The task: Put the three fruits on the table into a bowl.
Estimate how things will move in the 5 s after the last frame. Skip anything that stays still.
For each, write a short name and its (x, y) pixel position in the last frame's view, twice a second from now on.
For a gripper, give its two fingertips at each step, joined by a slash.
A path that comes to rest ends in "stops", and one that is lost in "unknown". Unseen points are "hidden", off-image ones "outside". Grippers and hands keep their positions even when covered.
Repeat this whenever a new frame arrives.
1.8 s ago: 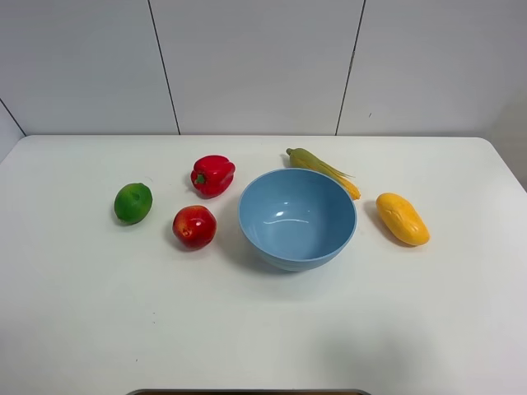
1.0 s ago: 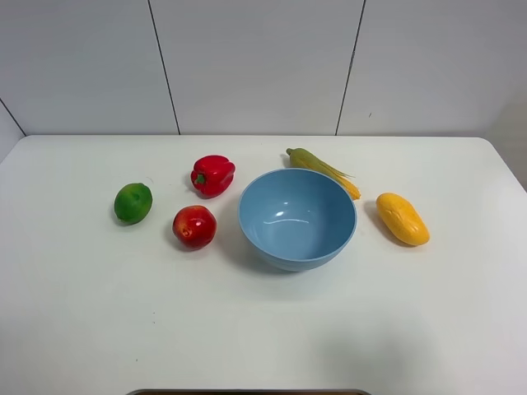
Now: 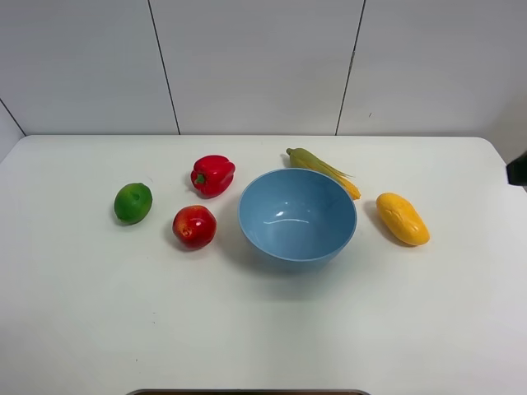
yellow mango: (403, 219) (403, 219) (403, 219) (403, 219) (403, 219) (403, 219) (405, 220) (409, 211) (412, 201) (416, 191) (397, 169)
right gripper: (510, 183)/(525, 174) (457, 204)/(488, 195) (405, 226)/(448, 216) (382, 227)/(430, 219) (378, 229)/(425, 222) (378, 232)/(423, 224) (384, 231)/(421, 221) (388, 222)/(424, 213) (390, 212)/(429, 203) (393, 203)/(433, 194) (373, 184)/(417, 171)

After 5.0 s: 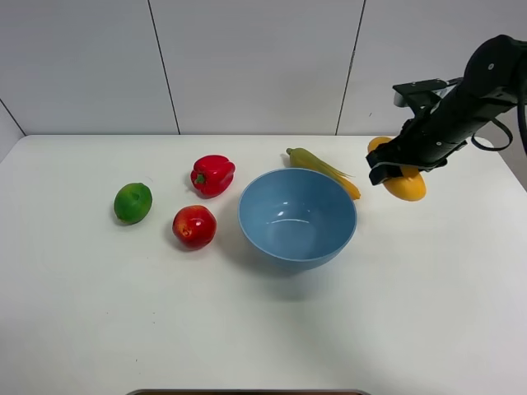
yellow mango: (397, 169) (339, 151) (319, 193) (302, 233) (294, 235) (296, 227) (295, 230) stops
right gripper: (373, 184)/(417, 171) (318, 169)/(361, 155) (290, 191)/(337, 172) (268, 210)/(319, 188) (281, 200)/(333, 175) (370, 173)/(429, 147) (466, 146)/(525, 132) outside outside outside outside

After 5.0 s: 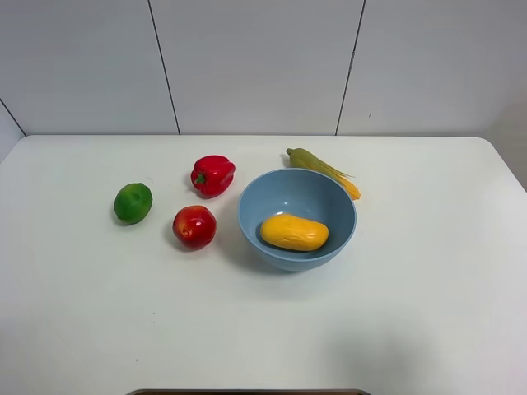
left gripper: outside outside outside outside (5, 171)/(18, 167) (42, 139)/(101, 141) (86, 167)/(137, 170) (96, 181)/(144, 186) (105, 194)/(151, 201) (112, 206)/(156, 214) (113, 208)/(152, 218)

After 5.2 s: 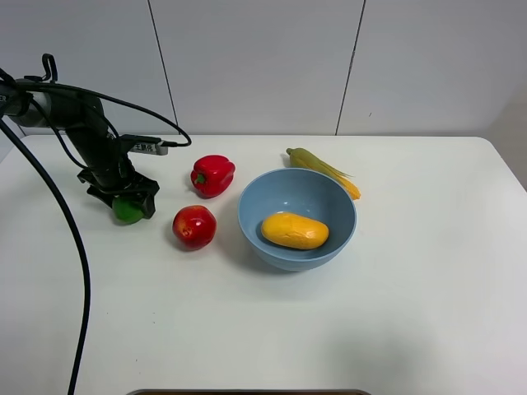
yellow mango: (295, 230) (295, 230) (295, 230) (295, 230) (295, 230) (295, 230) (295, 230) (299, 227) (303, 222) (307, 218) (304, 218)
green lime: (130, 203) (127, 203) (122, 208) (120, 188) (135, 158) (204, 154) (264, 177) (279, 200) (286, 223) (293, 245) (293, 245)
left gripper: (113, 207)/(149, 218) (111, 206)/(146, 218) (105, 211)/(141, 223) (103, 190)/(143, 202) (118, 158)/(162, 172) (187, 152)/(233, 168) (245, 173)/(291, 191) (255, 181)/(302, 200) (256, 185)/(305, 205) (254, 188)/(306, 210) (188, 180)/(239, 206)

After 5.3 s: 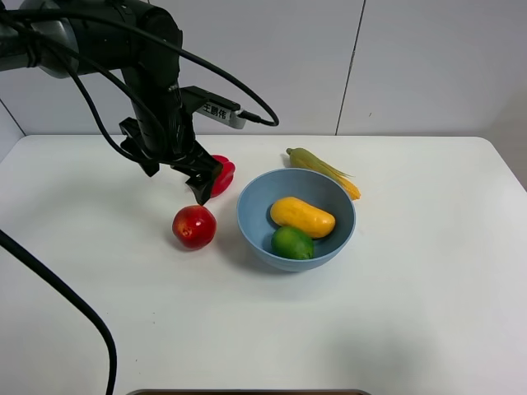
red apple: (194, 226) (194, 226) (194, 226) (194, 226) (194, 226) (194, 226) (194, 226) (192, 227) (190, 229) (183, 217) (196, 198)
left gripper: (151, 175)/(202, 204) (159, 189)/(211, 214) (163, 202)/(217, 221) (165, 215)/(218, 231) (168, 223)/(218, 239) (170, 229)/(219, 245) (170, 233)/(217, 249) (170, 232)/(213, 249) (169, 231)/(209, 250) (162, 219)/(205, 238) (175, 200)/(221, 219)

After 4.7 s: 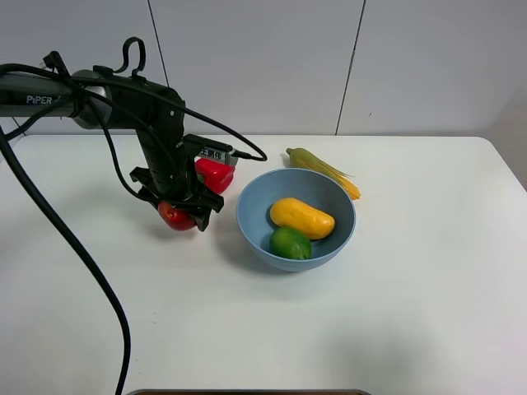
red apple: (179, 209) (205, 192) (230, 175) (253, 167) (268, 198) (275, 207) (267, 209) stops
left gripper: (159, 211)/(203, 230) (184, 194)/(232, 212) (208, 177)/(261, 194) (231, 169)/(286, 186) (247, 199)/(296, 216) (249, 207)/(302, 226) (225, 182)/(282, 201) (159, 194)/(203, 206) (87, 214)/(113, 219) (14, 235)/(24, 231) outside

